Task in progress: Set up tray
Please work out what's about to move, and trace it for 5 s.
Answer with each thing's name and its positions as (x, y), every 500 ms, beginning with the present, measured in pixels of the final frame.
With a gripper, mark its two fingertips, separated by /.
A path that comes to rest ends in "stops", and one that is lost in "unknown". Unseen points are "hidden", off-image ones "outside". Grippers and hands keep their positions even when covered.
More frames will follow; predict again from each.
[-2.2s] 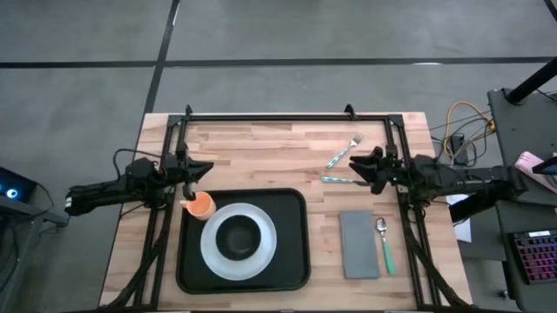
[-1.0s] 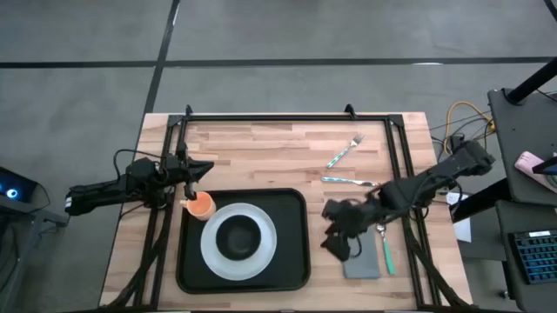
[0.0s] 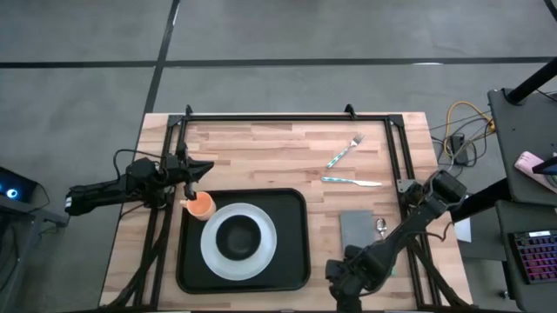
gray napkin: (359, 244) (359, 244) (359, 244) (359, 244) (359, 246) (356, 250) (343, 248) (317, 235) (292, 222) (290, 219) (298, 223)
robot's right gripper: (345, 294)/(346, 280) (347, 290)/(349, 276) (349, 287)/(352, 274) (351, 280)/(352, 273) (352, 278)/(352, 277) (350, 283)/(351, 282) (341, 270)/(341, 270) (321, 239)/(321, 239) (298, 225)/(298, 225) (303, 208)/(303, 208) (309, 206)/(309, 205)

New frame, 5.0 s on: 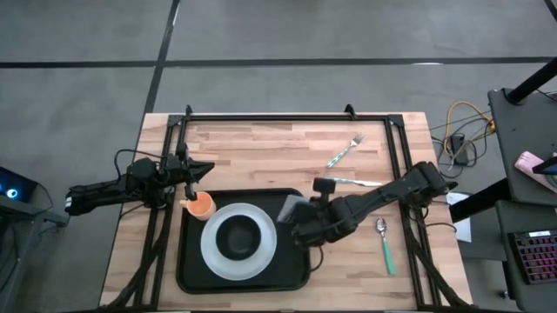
gray napkin: (298, 223) (296, 234) (291, 242) (291, 242) (291, 243) (291, 243) (291, 243) (291, 243) (290, 239) (289, 232) (289, 232)
robot's right gripper: (309, 206)/(309, 205) (302, 245)/(302, 245) (291, 251)/(291, 251) (289, 259)/(290, 254) (285, 254)/(287, 240) (285, 242)/(285, 231) (284, 242)/(284, 239) (285, 239)/(285, 239) (283, 227)/(283, 227) (281, 226)/(281, 225) (289, 252)/(288, 248)

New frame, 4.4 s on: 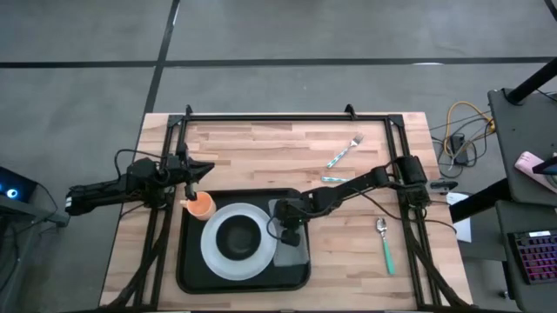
robot's right gripper: (281, 225)/(281, 225) (286, 244)/(286, 239) (294, 252)/(294, 252) (301, 251)/(301, 251) (296, 258)/(296, 258) (293, 234)/(294, 232) (336, 232)/(342, 224) (372, 241)/(381, 237) (384, 246)/(393, 242) (381, 248)/(389, 245) (384, 248)/(386, 247)

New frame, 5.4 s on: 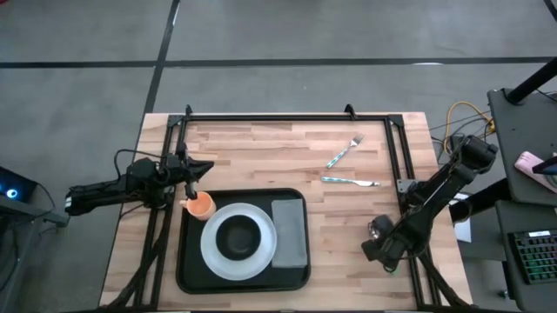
green-handled spoon: (383, 247) (342, 235) (300, 223) (291, 227) (282, 231) stops
robot's right gripper: (381, 250)/(382, 249) (335, 237)/(336, 236) (297, 226)/(298, 225) (277, 231)/(279, 231) (280, 231)/(282, 231) (276, 231)/(284, 231) (278, 217)/(286, 213) (319, 190)/(323, 181) (340, 171)/(344, 164) (345, 146)/(351, 147) (329, 149)/(337, 150)

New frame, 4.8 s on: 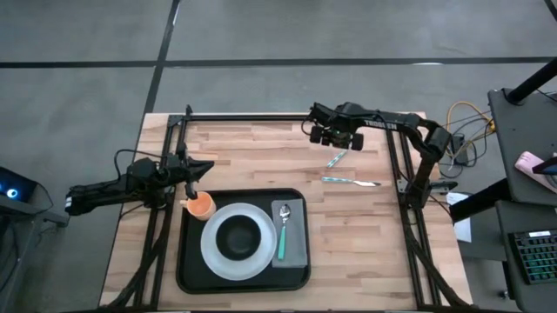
fork with patterned handle: (345, 150) (345, 150) (344, 150) (342, 151) (339, 151) (335, 150) (323, 165) (307, 191) (294, 216) (292, 228) (293, 230)
robot's right gripper: (329, 146)/(335, 147) (331, 155)/(341, 160) (332, 159)/(341, 164) (333, 160)/(337, 161) (334, 165)/(336, 165) (332, 162)/(333, 162) (325, 171)/(327, 171) (306, 202)/(308, 202) (293, 236)/(294, 236) (290, 246)/(291, 247) (291, 246)/(293, 246)

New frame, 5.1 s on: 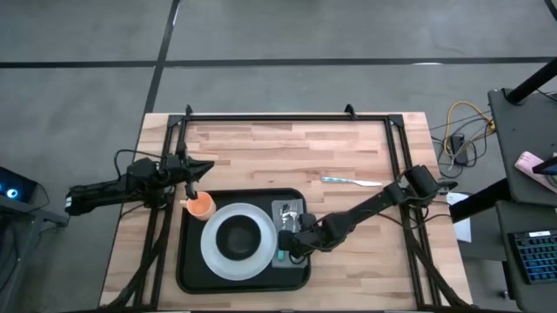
knife with patterned handle: (351, 182) (351, 182) (351, 182) (351, 182) (351, 182) (351, 182) (351, 182) (350, 182) (347, 182) (333, 188) (317, 195)
robot's right gripper: (293, 245)/(295, 245) (291, 245)/(295, 246) (287, 232)/(296, 230) (327, 186)/(335, 189) (326, 179)/(333, 177) (335, 181)/(336, 175) (338, 184)/(338, 179) (336, 185)/(335, 181) (332, 185)/(332, 185) (322, 189)/(322, 188) (304, 211)/(304, 211)

